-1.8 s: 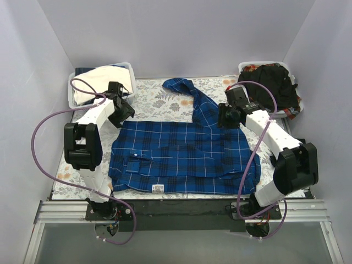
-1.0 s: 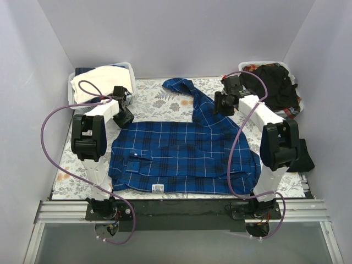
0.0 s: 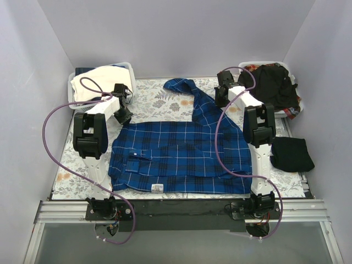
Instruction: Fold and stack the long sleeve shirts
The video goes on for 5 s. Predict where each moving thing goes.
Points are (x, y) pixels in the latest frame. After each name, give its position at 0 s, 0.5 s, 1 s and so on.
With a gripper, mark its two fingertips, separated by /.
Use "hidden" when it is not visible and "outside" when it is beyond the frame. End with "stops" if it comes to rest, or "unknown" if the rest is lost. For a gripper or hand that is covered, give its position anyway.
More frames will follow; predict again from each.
blue plaid long sleeve shirt: (187, 152) (187, 151) (187, 154) (186, 158) (185, 162) (185, 162) (185, 162) (185, 162) (185, 163) stops
robot's left gripper: (126, 125)/(127, 124) (126, 122)/(127, 122) (125, 128)/(126, 127) (123, 131)/(124, 131) (120, 145)/(122, 143) (116, 141)/(124, 134) (115, 139)/(123, 132) (115, 140)/(124, 133) (116, 140)/(125, 133) (118, 141)/(126, 134) (120, 143)/(129, 136)
robot's right gripper: (220, 107)/(220, 107) (225, 93)/(225, 93) (228, 119)/(228, 119) (232, 137)/(232, 137) (233, 157)/(233, 157) (234, 142)/(243, 144) (239, 130)/(247, 132) (232, 128)/(244, 131) (233, 129)/(233, 129) (213, 127)/(213, 127) (193, 161)/(205, 158)

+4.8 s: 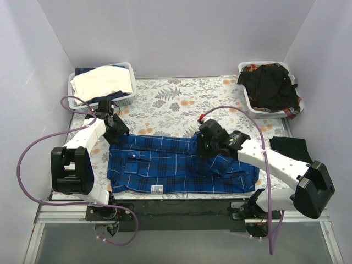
robot's left gripper: (118, 142)/(127, 135) (134, 140)/(145, 133) (173, 135)/(185, 133) (170, 139)/(183, 137) (165, 138)/(179, 137) (163, 138)/(177, 136) (161, 138)/(175, 135) (132, 140)/(145, 131) (137, 143)/(150, 134) (155, 167)/(168, 163) (161, 175)/(168, 173)
robot's right gripper: (197, 155)/(202, 154) (208, 150)/(221, 150) (218, 146)/(233, 150) (210, 144)/(217, 146) (218, 116)/(218, 116) (231, 95)/(231, 95) (212, 133)/(212, 133) (177, 149)/(177, 149) (173, 159)/(186, 151) (195, 149)/(207, 147) (200, 149)/(212, 148)

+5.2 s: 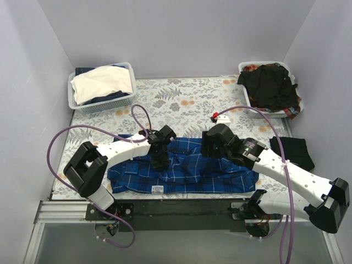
robot's left gripper: (164, 170)/(166, 170) (149, 156)/(152, 155) (139, 145)/(141, 143) (138, 132)/(143, 130) (141, 136)/(142, 135) (132, 139)/(133, 138) (124, 144)/(126, 143) (127, 141)/(129, 140) (111, 151)/(124, 144) (119, 139)/(132, 132) (148, 136)/(161, 134)
robot's right gripper: (201, 150)/(214, 149) (210, 149)/(221, 150) (213, 151)/(223, 152) (212, 139)/(222, 141) (210, 145)/(220, 146) (211, 156)/(220, 156) (210, 156)/(219, 157) (211, 157)/(220, 157) (200, 145)/(212, 144) (189, 165)/(198, 162) (197, 159)/(209, 158)

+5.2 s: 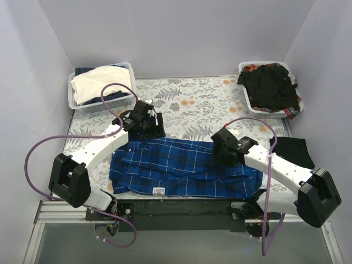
blue plaid long sleeve shirt: (185, 168) (181, 164) (160, 142) (160, 141) (159, 141) (181, 139) (189, 139) (190, 139) (190, 139) (191, 140) (195, 141)
robot's left gripper: (152, 137)/(165, 135) (149, 132)/(164, 130) (140, 120)/(156, 116) (130, 126)/(146, 119) (122, 127)/(137, 119) (124, 128)/(138, 120) (134, 149)/(146, 141) (135, 155)/(147, 147) (136, 155)/(147, 147) (137, 154)/(148, 146) (144, 162)/(154, 154)
robot's right gripper: (214, 163)/(227, 165) (220, 167)/(231, 168) (197, 118)/(207, 118) (167, 138)/(178, 134) (161, 159)/(170, 154) (194, 145)/(204, 143) (206, 140)/(219, 140) (203, 173)/(219, 177) (190, 177)/(203, 180) (207, 185)/(207, 185) (214, 184)/(214, 184)

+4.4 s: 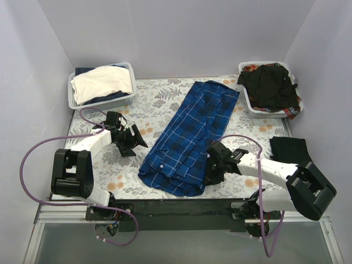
blue plaid long sleeve shirt: (190, 140) (194, 141) (198, 142) (200, 142) (200, 142) (200, 142) (200, 142) (201, 144) (195, 155) (195, 148) (197, 138)
robot's left gripper: (136, 154)/(147, 146) (142, 158)/(152, 150) (155, 171)/(166, 164) (163, 173)/(168, 170) (164, 173)/(171, 169) (164, 173)/(172, 168) (165, 173)/(171, 169) (165, 175)/(166, 175) (158, 185)/(159, 185) (163, 174)/(164, 173) (172, 148)/(173, 147)
robot's right gripper: (203, 183)/(206, 184) (212, 185)/(212, 185) (219, 184)/(219, 184) (221, 184)/(224, 185) (223, 182)/(228, 184) (220, 174)/(235, 180) (211, 180)/(224, 186) (217, 189)/(217, 189) (218, 197)/(218, 197) (216, 188)/(216, 188) (213, 167)/(213, 167)

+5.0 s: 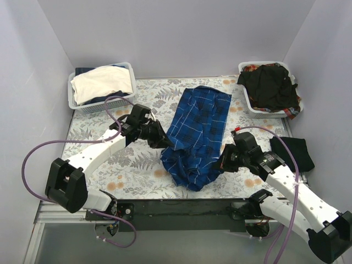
blue plaid long sleeve shirt: (197, 137) (200, 121) (199, 113) (199, 113) (199, 113) (199, 114) (186, 134) (182, 140) (181, 140) (195, 137) (197, 136)
robot's left gripper: (173, 145)/(174, 145) (181, 119)/(182, 118) (176, 109)/(182, 105) (156, 96)/(166, 89) (151, 111)/(162, 104) (147, 124)/(158, 117) (130, 134)/(143, 125) (116, 141)/(130, 130) (129, 152)/(141, 143) (138, 158)/(149, 150) (154, 157)/(167, 152)
robot's right gripper: (213, 166)/(213, 166) (224, 142)/(224, 142) (219, 121)/(221, 123) (223, 110)/(230, 116) (199, 128)/(205, 129) (198, 133)/(199, 133) (160, 158)/(160, 158) (156, 145)/(157, 145) (165, 140)/(166, 140) (192, 127)/(194, 127) (174, 131)/(178, 130)

